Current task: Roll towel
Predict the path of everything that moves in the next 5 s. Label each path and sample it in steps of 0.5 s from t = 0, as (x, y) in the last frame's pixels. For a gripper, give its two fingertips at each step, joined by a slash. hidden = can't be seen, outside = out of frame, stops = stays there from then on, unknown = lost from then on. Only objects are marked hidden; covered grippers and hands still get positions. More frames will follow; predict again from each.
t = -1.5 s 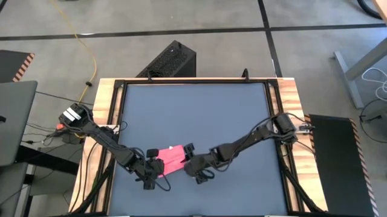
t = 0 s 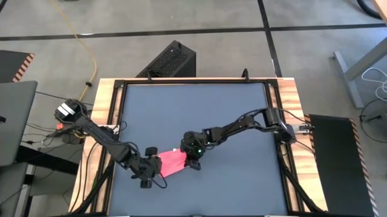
robot's left gripper: (161, 170)/(161, 174) (165, 170)/(164, 175) (166, 167)/(165, 173) (165, 166)/(165, 172) (165, 164)/(165, 168) (165, 168)/(165, 168) (164, 167)/(164, 167) (163, 165)/(163, 165) (164, 162)/(164, 162) stops
robot's right gripper: (185, 167)/(185, 166) (185, 164)/(185, 163) (184, 163)/(184, 162) (184, 162)/(184, 162) (184, 162)/(184, 161) (184, 164)/(184, 163) (186, 162)/(187, 159) (186, 160)/(186, 156) (185, 169)/(184, 165) (185, 167)/(183, 162) (185, 165)/(182, 158)

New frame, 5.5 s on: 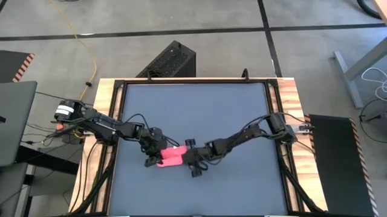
robot's left gripper: (164, 162)/(164, 163) (161, 157)/(160, 160) (162, 155)/(160, 160) (164, 157)/(164, 157) (164, 154)/(164, 154) (163, 155)/(163, 155) (163, 155)/(163, 155) (163, 155)/(163, 155) (162, 156)/(162, 156) (161, 157)/(161, 157) (157, 156)/(157, 156)
robot's right gripper: (184, 163)/(183, 162) (185, 167)/(185, 166) (185, 164)/(185, 163) (184, 163)/(184, 163) (183, 163)/(184, 160) (185, 158)/(187, 153) (187, 165)/(186, 157) (184, 161)/(182, 154) (183, 159)/(182, 153) (186, 157)/(186, 156) (187, 158)/(187, 157)

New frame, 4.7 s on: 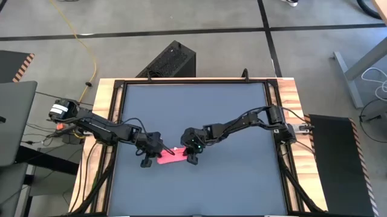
robot's left gripper: (159, 157)/(159, 157) (158, 152)/(157, 153) (168, 153)/(166, 158) (170, 153)/(169, 159) (169, 154)/(169, 158) (168, 153)/(168, 155) (167, 152)/(167, 154) (167, 153)/(167, 155) (164, 153)/(164, 155) (167, 143)/(167, 144) (173, 146)/(173, 151)
robot's right gripper: (187, 158)/(187, 157) (187, 158)/(187, 157) (186, 156)/(187, 156) (186, 157)/(186, 156) (186, 155)/(187, 154) (189, 150)/(189, 148) (178, 154)/(178, 152) stops

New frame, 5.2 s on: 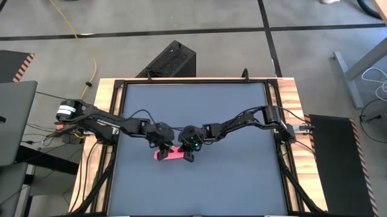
pink towel: (169, 153) (170, 154) (171, 154) (164, 156) (151, 159) (147, 162) (150, 165) (153, 168) (154, 167) stops
robot's left gripper: (174, 146)/(174, 152) (172, 148)/(173, 154) (167, 151)/(169, 155) (162, 154)/(162, 154) (146, 156)/(146, 156) (147, 163)/(147, 163) (144, 160)/(144, 160) (152, 166)/(154, 166) (149, 162)/(154, 164) (155, 155)/(161, 159) (162, 157)/(163, 159)
robot's right gripper: (179, 152)/(179, 152) (180, 153)/(180, 152) (179, 152)/(179, 152) (186, 148)/(187, 147) (201, 148)/(201, 147) (204, 157)/(204, 157) (203, 158)/(203, 157) (203, 159)/(203, 158) (203, 159)/(203, 158) (202, 157)/(202, 156) (201, 153)/(201, 152)

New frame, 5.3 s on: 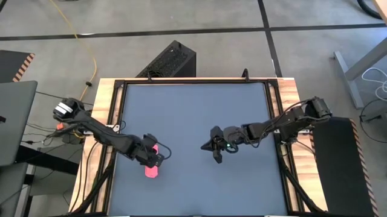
robot's left gripper: (157, 152)/(157, 152) (168, 142)/(168, 142) (172, 119)/(172, 119) (152, 120)/(152, 120) (152, 126)/(152, 126) stops
robot's right gripper: (201, 149)/(201, 148) (202, 140)/(202, 140) (213, 119)/(213, 119) (222, 119)/(222, 119) (227, 122)/(227, 121) (230, 121)/(231, 120) (232, 126)/(232, 125) stops

